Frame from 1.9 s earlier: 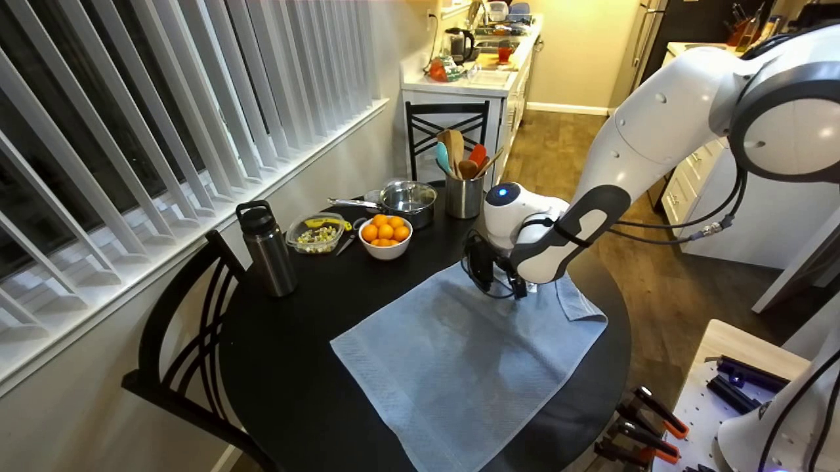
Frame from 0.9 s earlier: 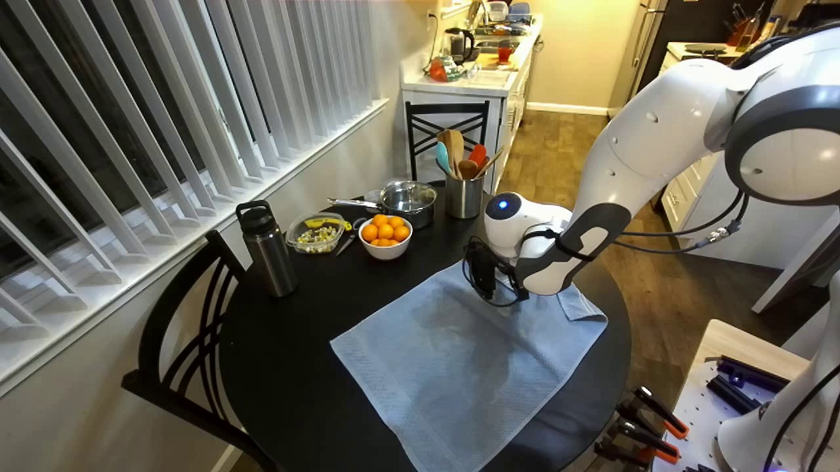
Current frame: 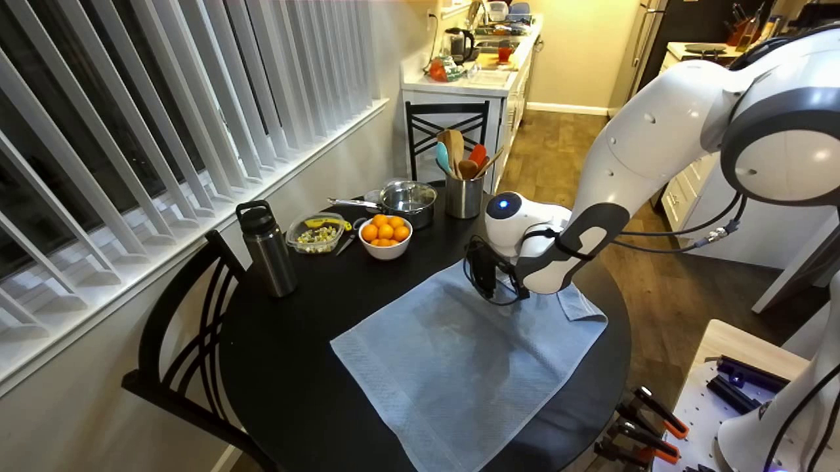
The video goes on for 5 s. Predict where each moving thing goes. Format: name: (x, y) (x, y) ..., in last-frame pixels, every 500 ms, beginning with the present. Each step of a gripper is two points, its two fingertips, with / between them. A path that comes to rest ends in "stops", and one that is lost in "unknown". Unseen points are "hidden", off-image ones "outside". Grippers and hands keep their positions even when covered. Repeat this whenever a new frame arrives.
gripper: (521, 295)/(510, 269) (518, 289)/(512, 274) (518, 289)/(511, 271) (520, 283)/(515, 271) (521, 272)/(520, 271) (524, 263)/(524, 262) (518, 244)/(518, 243) (520, 239)/(520, 238) (520, 244)/(520, 243) (523, 245)/(523, 245) (529, 241)/(529, 240)

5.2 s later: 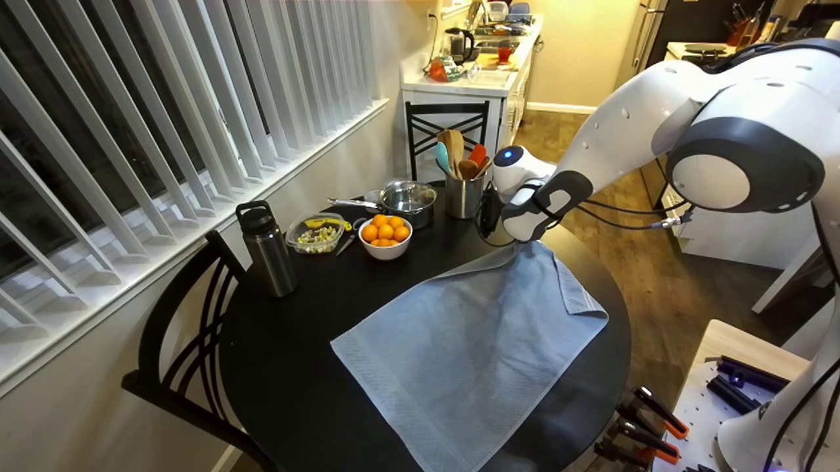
gripper: (528, 240)/(528, 239) (523, 237)/(523, 237) (522, 229)/(523, 228) (516, 234)/(520, 225) (512, 247)/(520, 227) (525, 273)/(538, 254) (553, 292)/(567, 273) (576, 300)/(586, 277) (570, 300)/(583, 279) (551, 298)/(576, 287) (572, 295)/(604, 292)

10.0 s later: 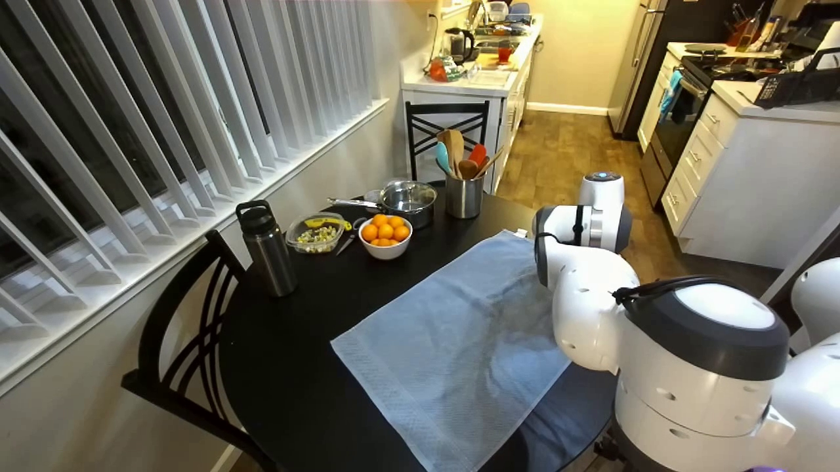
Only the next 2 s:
gripper: (579, 296)/(610, 288) (598, 292)/(631, 283) (584, 286)/(617, 277) (583, 276)/(616, 268) (572, 271)/(606, 266)

